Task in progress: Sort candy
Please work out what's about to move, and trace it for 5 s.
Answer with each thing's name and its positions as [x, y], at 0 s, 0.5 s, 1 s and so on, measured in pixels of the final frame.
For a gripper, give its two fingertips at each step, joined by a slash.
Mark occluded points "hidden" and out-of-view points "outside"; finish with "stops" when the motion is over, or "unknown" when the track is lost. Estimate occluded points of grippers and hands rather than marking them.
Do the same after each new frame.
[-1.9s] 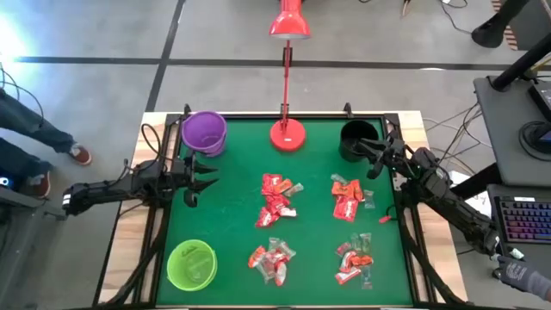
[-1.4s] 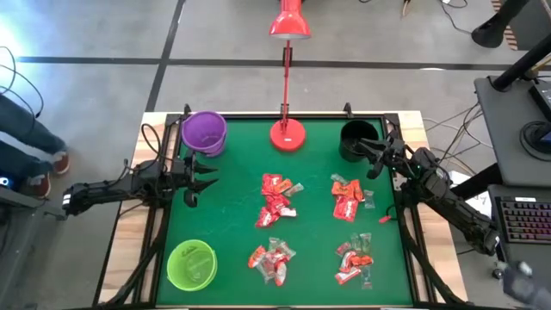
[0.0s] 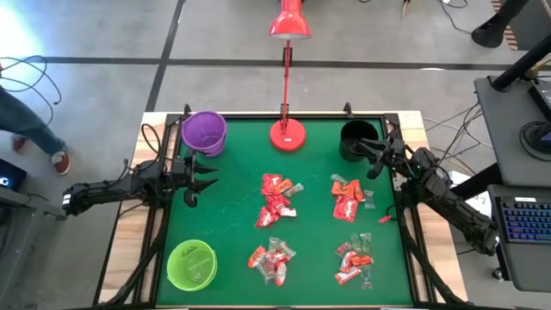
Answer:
robot's right gripper: [355, 145]/[356, 142] [355, 145]/[356, 142] [355, 145]/[356, 142] [355, 145]/[356, 142] [355, 144]/[357, 141] [366, 128]/[367, 126] [354, 117]/[356, 115] [345, 117]/[345, 116] stops

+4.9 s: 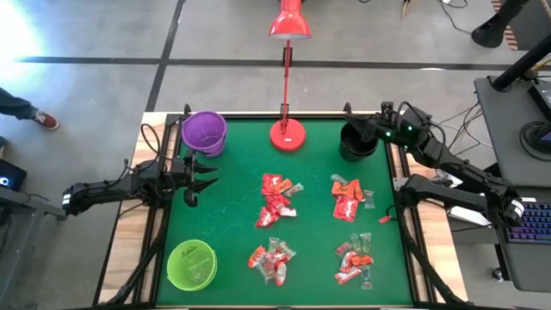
robot's left gripper: [218, 170]/[218, 178] [219, 169]/[219, 177] [219, 166]/[219, 173] [217, 146]/[219, 152] [215, 131]/[219, 137] [216, 126]/[221, 131] [220, 130]/[225, 136] [218, 134]/[222, 141] [218, 135]/[222, 142] [212, 136]/[216, 143] [208, 136]/[212, 143]
robot's right gripper: [344, 116]/[345, 116] [344, 116]/[345, 116] [343, 117]/[344, 116] [339, 118]/[340, 117] [338, 119]/[339, 117] [338, 122]/[339, 116] [339, 123]/[339, 117] [342, 138]/[342, 131] [337, 135]/[337, 128] [328, 124]/[328, 119] [318, 142]/[317, 136]

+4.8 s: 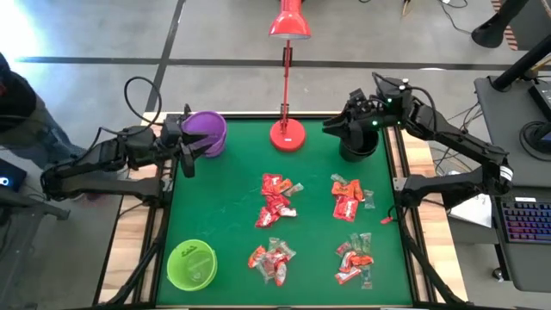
orange wrapped candy: [356, 190] [356, 190] [356, 190] [356, 190] [356, 191] [357, 192] [357, 193] [358, 194] [358, 194] [355, 192] [347, 184]
robot's right gripper: [321, 131]/[321, 126] [322, 157]/[325, 152] [325, 164]/[330, 160] [340, 180]/[347, 176] [349, 187]/[357, 184] [355, 190]/[363, 187] [355, 192]/[363, 189] [355, 193]/[363, 190] [356, 193]/[361, 192] [358, 193]/[359, 193] [347, 189]/[348, 189]

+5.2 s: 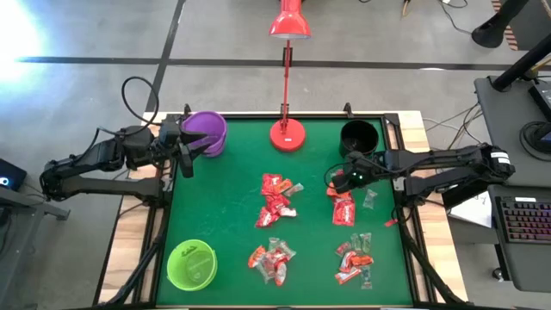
orange wrapped candy: [343, 179] [345, 152] hidden hidden hidden hidden hidden hidden [355, 125] stops
robot's right gripper: [343, 183]/[344, 182] [347, 153]/[348, 153] [360, 138]/[362, 137] [365, 133]/[367, 132] [363, 135]/[365, 134] [363, 130]/[364, 130] [362, 130]/[364, 130] [356, 135]/[357, 135] stops

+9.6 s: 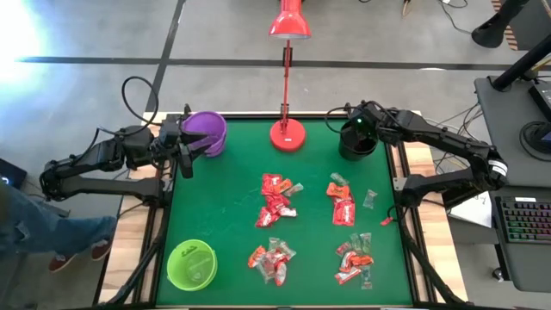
robot's left gripper: [208, 136]/[212, 144] [208, 136]/[212, 144] [208, 136]/[212, 144] [212, 137]/[215, 145] [217, 139]/[222, 148] [213, 132]/[217, 140] [218, 140]/[222, 148] [236, 154]/[239, 162] [249, 176]/[252, 184] [262, 186]/[266, 194] [270, 192]/[273, 200]
robot's right gripper: [359, 126]/[364, 123] [358, 126]/[364, 123] [356, 124]/[362, 121] [355, 124]/[361, 121] [344, 136]/[352, 132] [325, 142]/[331, 138] [323, 148]/[328, 143] [319, 160]/[323, 154] [322, 161]/[326, 155] [330, 165]/[334, 159] [336, 165]/[340, 159]

